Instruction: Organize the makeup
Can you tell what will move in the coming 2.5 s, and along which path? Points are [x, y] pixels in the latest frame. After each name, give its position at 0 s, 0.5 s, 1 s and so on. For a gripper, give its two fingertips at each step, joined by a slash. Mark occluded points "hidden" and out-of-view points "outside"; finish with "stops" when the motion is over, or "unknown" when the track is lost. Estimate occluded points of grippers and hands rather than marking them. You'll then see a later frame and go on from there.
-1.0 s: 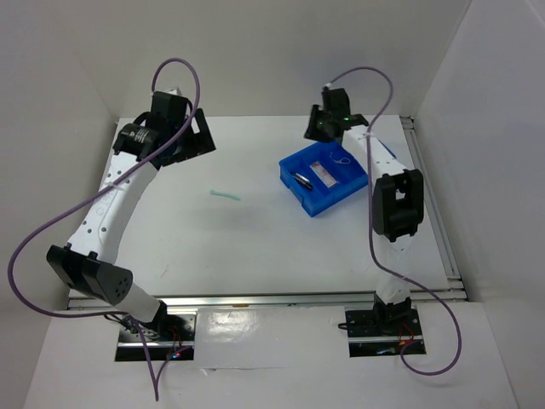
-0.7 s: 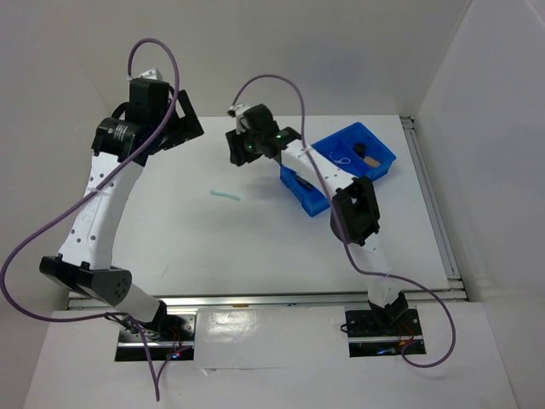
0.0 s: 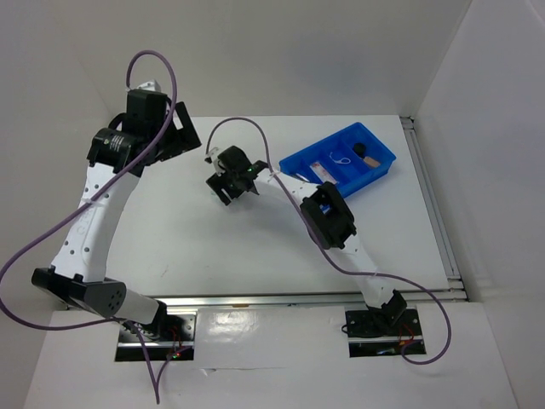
mint green eyebrow razor: [225, 195] hidden [269, 190] [332, 159] [347, 162] [350, 169]
robot's left gripper: [165, 152]/[196, 140] [166, 157]/[197, 145] [167, 159]/[198, 149] [172, 162]/[203, 152] [175, 165]/[205, 156] [178, 164]/[208, 156]
robot's right gripper: [222, 200]/[235, 188] [231, 195]/[231, 195] [260, 177]/[260, 177] [335, 150]/[335, 150] [350, 166]/[352, 166] [341, 136]/[368, 140]

